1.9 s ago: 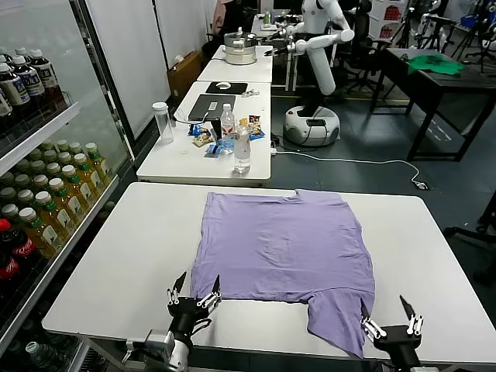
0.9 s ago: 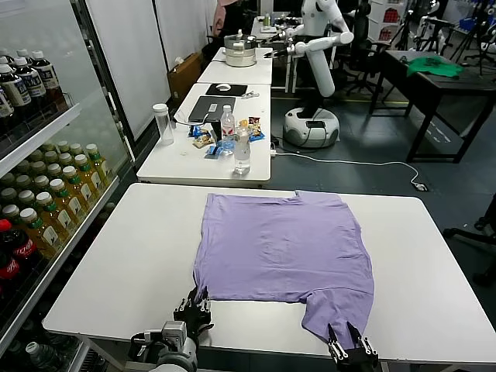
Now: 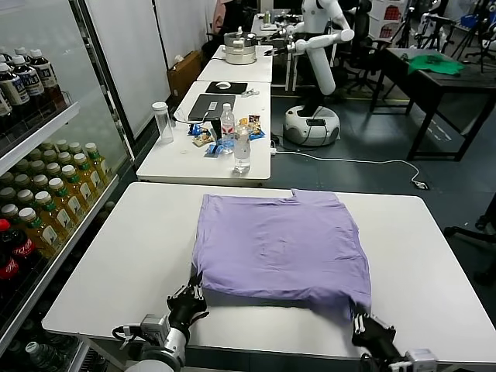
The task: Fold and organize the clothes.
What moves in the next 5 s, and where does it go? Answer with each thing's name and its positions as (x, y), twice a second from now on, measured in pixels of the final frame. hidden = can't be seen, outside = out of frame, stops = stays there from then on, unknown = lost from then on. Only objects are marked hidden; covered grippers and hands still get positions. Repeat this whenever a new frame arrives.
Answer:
purple T-shirt: (283, 250) (282, 237) (282, 234) (282, 232) (282, 232) (283, 232) (283, 233) (282, 235) (285, 248) (293, 265) (291, 267)
robot's left gripper: (200, 277) (205, 261) (207, 250) (205, 247) (205, 253) (206, 256) (208, 259) (203, 261) (199, 272) (199, 292) (195, 288)
robot's right gripper: (359, 281) (363, 254) (359, 245) (354, 244) (370, 261) (363, 268) (359, 269) (363, 275) (375, 293) (386, 307) (387, 282)

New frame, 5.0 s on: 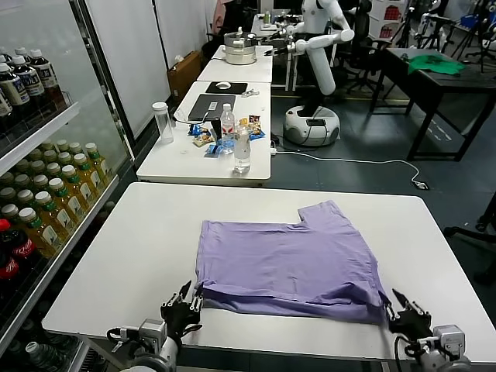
purple T-shirt: (291, 267) (291, 267) (291, 268) (291, 268) (291, 268) (292, 268) (293, 268) (294, 270) (294, 280) (294, 285) (294, 285)
robot's left gripper: (195, 288) (191, 263) (199, 236) (207, 226) (209, 229) (213, 230) (210, 226) (207, 232) (210, 249) (202, 252) (208, 262)
robot's right gripper: (387, 282) (376, 239) (355, 214) (342, 209) (335, 217) (334, 220) (345, 211) (369, 221) (377, 250) (378, 261) (380, 268)

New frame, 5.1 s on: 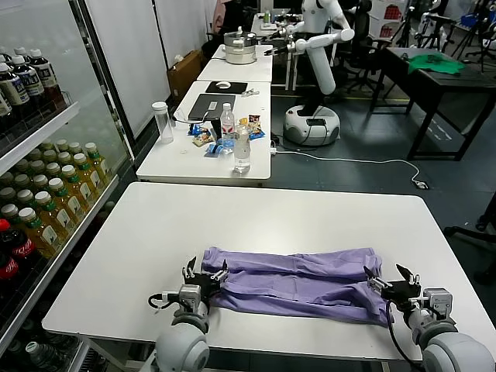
purple T-shirt: (294, 285) (282, 282) (254, 276) (226, 269) (242, 271) (256, 271) (262, 275) (263, 275) (263, 275) (264, 275) (268, 276)
robot's left gripper: (209, 264) (211, 272) (193, 265) (144, 238) (205, 235) (262, 246) (295, 249) (262, 246) (223, 263) (223, 273) (233, 274)

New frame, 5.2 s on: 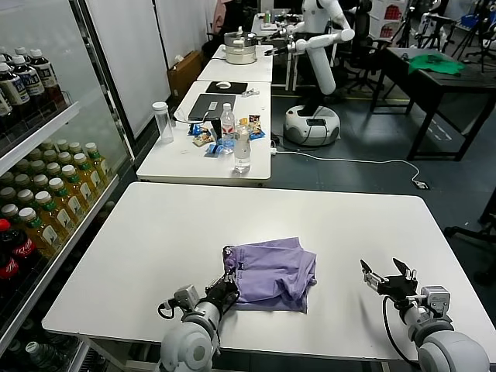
purple T-shirt: (269, 276) (235, 262) (145, 226) (207, 244) (235, 265) (235, 265) (235, 265) (243, 261) (253, 257) (282, 239) (290, 234)
robot's left gripper: (234, 274) (204, 253) (150, 210) (227, 238) (262, 255) (224, 270) (193, 274) (188, 277) (188, 280) (191, 281) (195, 279)
robot's right gripper: (377, 262) (376, 259) (372, 259) (377, 254) (373, 247) (325, 252) (278, 261) (278, 253) (291, 238) (311, 210) (340, 203)

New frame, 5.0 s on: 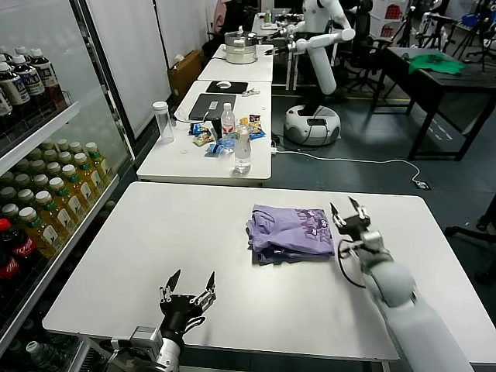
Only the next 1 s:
robot's left gripper: (195, 279) (203, 274) (207, 269)
robot's right gripper: (338, 202) (372, 243) (388, 264)

